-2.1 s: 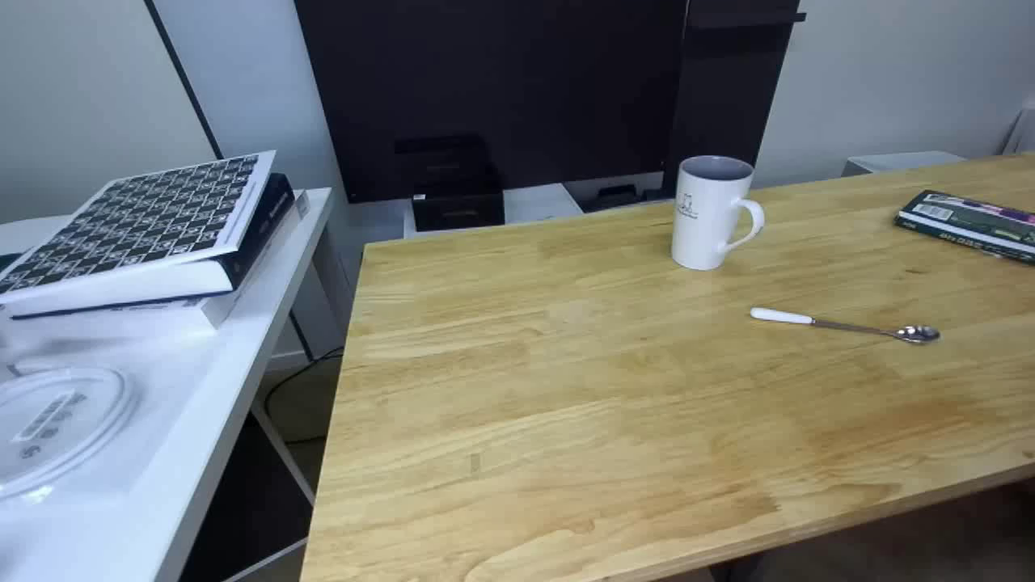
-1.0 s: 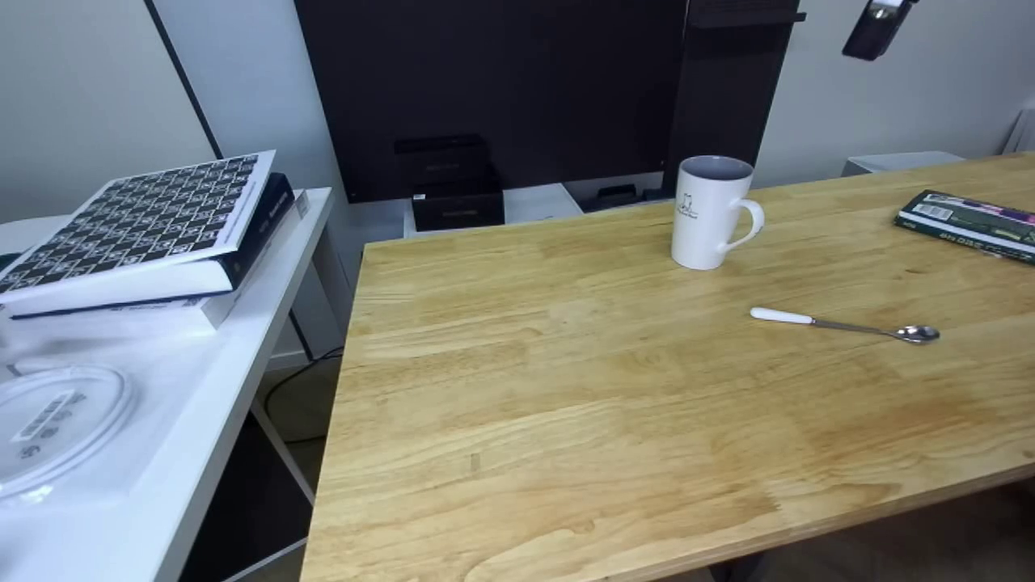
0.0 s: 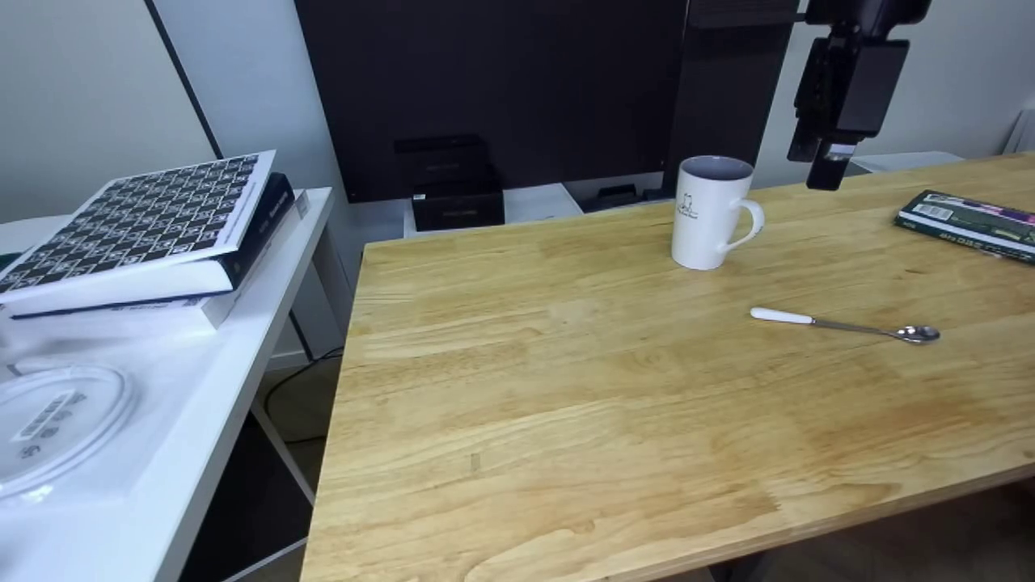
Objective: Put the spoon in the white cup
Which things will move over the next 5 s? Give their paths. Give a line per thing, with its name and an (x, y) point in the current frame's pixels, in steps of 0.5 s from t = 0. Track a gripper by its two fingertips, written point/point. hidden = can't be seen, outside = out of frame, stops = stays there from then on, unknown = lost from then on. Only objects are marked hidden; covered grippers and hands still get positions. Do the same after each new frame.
gripper: (797, 160)/(818, 186) (777, 195)/(796, 224) (757, 227)/(771, 257) (755, 248)/(767, 281) (748, 252)/(757, 287) (746, 252)/(754, 288) (747, 253)/(755, 290) (747, 254)/(754, 295) (744, 255)/(749, 296) (768, 308)/(777, 355) (783, 314)/(791, 360)

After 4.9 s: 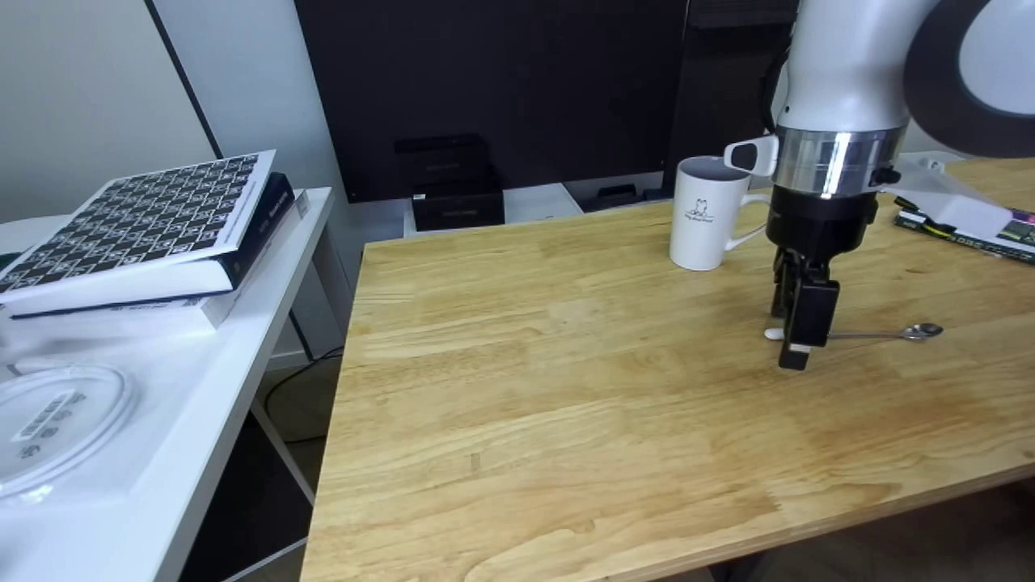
white-handled metal spoon: (852, 333) (854, 335) (852, 332) (857, 311) (863, 240) (893, 155) (888, 64) (810, 18) (768, 0) (715, 5) (657, 23)
gripper: (780, 318)/(789, 365) (788, 312)/(793, 347) (788, 317)/(789, 328) (791, 312)/(791, 318) (791, 231)/(791, 236) (820, 152)/(820, 155) (819, 48)/(818, 52) outside outside outside outside

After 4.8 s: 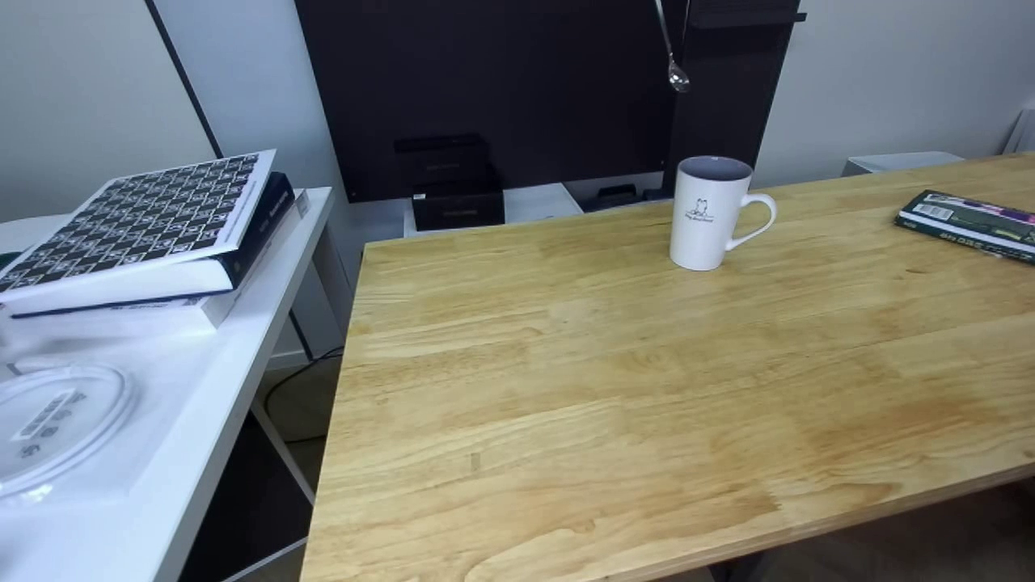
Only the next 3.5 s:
white-handled metal spoon: (660, 11) (654, 41) (664, 77) (673, 108) (696, 155) (710, 186) stops
gripper: outside (644, 1)/(635, 3) (651, 34)/(643, 36) (660, 65)/(651, 67) (672, 84)/(657, 88) (679, 57)/(636, 69) (695, 28)/(645, 19) (780, 59)/(737, 48)

